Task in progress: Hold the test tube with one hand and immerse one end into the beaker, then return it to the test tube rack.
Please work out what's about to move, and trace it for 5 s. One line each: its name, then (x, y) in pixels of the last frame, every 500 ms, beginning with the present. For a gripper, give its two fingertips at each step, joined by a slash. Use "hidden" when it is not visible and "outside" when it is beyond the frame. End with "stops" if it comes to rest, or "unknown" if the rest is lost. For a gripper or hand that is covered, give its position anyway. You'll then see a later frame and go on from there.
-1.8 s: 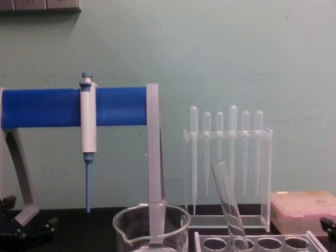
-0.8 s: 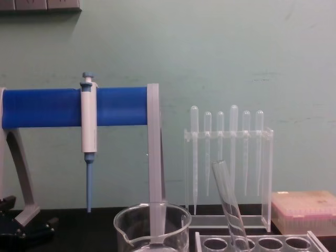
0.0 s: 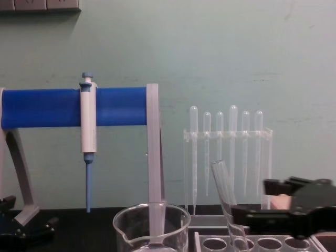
glass test tube: (236, 227) (237, 221) (238, 215) (238, 209) (243, 172) (244, 157) stops
robot's right gripper: (237, 216)/(266, 188) (204, 216)/(231, 189) (207, 213)/(221, 200) (220, 182)/(228, 177) (230, 127)/(238, 124) stops

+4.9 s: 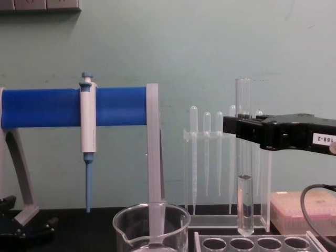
glass test tube: (244, 157) (244, 157) (244, 157) (232, 146) (183, 133) (156, 160) (154, 209) (156, 218) stops
robot's right gripper: (229, 126)/(238, 123) (229, 126)/(238, 123) (229, 126)/(238, 123) (226, 124)/(235, 121) (161, 86)/(171, 85) (132, 141)/(142, 137) (136, 190)/(146, 185) (141, 191)/(150, 186) stops

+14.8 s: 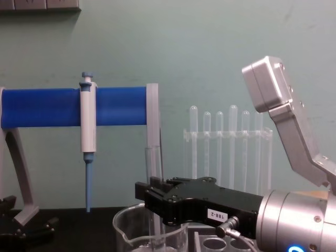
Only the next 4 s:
glass test tube: (156, 217) (156, 196) (169, 121) (222, 108) (228, 152) (233, 195) (237, 225) stops
robot's right gripper: (141, 190)/(150, 186) (141, 171)/(151, 167) (151, 74)/(161, 73) (217, 88)/(226, 87) (227, 152)/(236, 149) (222, 182)/(231, 178) (216, 204)/(225, 199) (245, 226)/(268, 208) (334, 217)/outside

